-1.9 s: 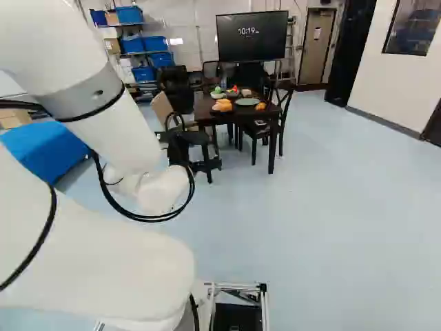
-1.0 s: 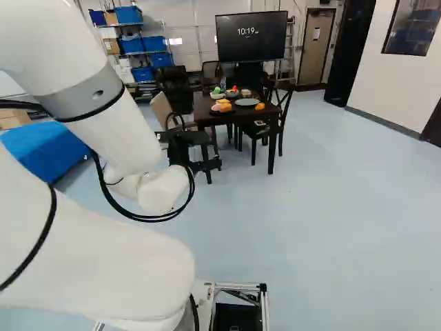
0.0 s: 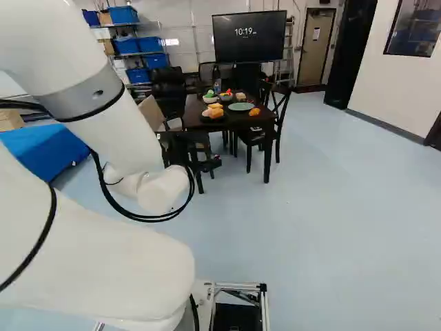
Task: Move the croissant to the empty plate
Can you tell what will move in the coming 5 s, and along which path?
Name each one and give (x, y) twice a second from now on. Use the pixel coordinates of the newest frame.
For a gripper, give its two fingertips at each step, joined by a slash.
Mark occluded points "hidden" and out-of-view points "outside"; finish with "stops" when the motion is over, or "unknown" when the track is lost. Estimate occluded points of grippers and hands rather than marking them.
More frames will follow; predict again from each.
golden croissant: (254, 112) (248, 116) (240, 121) (234, 126) (236, 132) (237, 141) (229, 150) (229, 154) (228, 158) (226, 163) (224, 166)

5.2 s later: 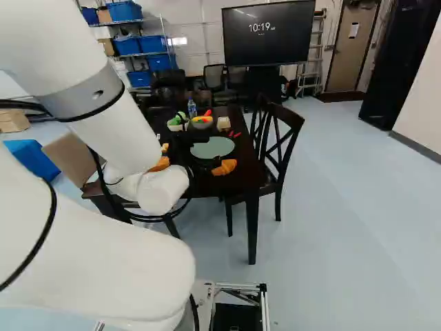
black gripper with red fingertips: (187, 156)/(217, 157) (188, 153)/(218, 154) (191, 148)/(221, 151) (195, 148)/(227, 154) (199, 147)/(231, 156) (203, 148)/(232, 159) (205, 150)/(234, 163) (207, 150)/(236, 163) (209, 149)/(238, 164) stops

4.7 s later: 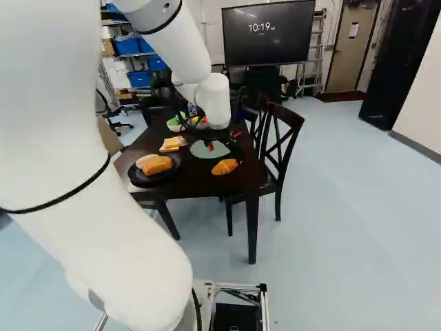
golden croissant: (224, 167) (224, 167) (224, 167) (224, 167) (223, 167) (223, 167) (223, 166) (222, 162) (222, 159) (220, 148) (218, 141)
black gripper with red fingertips: (211, 150)/(240, 163) (212, 153)/(239, 168) (214, 155)/(237, 172) (214, 155)/(237, 171) (216, 157)/(236, 170) (218, 159)/(235, 169) (220, 159)/(234, 167) (220, 155)/(233, 163) (220, 150)/(233, 159) (218, 140)/(231, 149) (214, 133)/(229, 141)

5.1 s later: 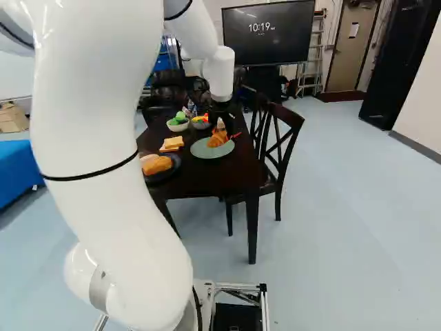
black gripper with red fingertips: (214, 132)/(228, 140) (212, 132)/(226, 140) (210, 133)/(224, 139) (209, 134)/(223, 140) (210, 139)/(225, 145) (206, 135)/(229, 144) (205, 132)/(228, 142) (203, 129)/(227, 138) (201, 123)/(225, 134) (201, 119)/(228, 130) (201, 116)/(229, 126)

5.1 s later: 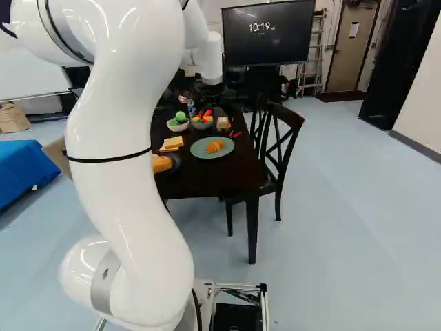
black gripper with red fingertips: (201, 116)/(229, 126) (201, 116)/(229, 126) (201, 117)/(230, 127) (201, 121)/(230, 129) (201, 125)/(229, 132) (200, 132)/(229, 137) (199, 137)/(228, 140) (196, 141)/(227, 146) (192, 147)/(223, 152) (189, 152)/(220, 154) (188, 155)/(218, 156)

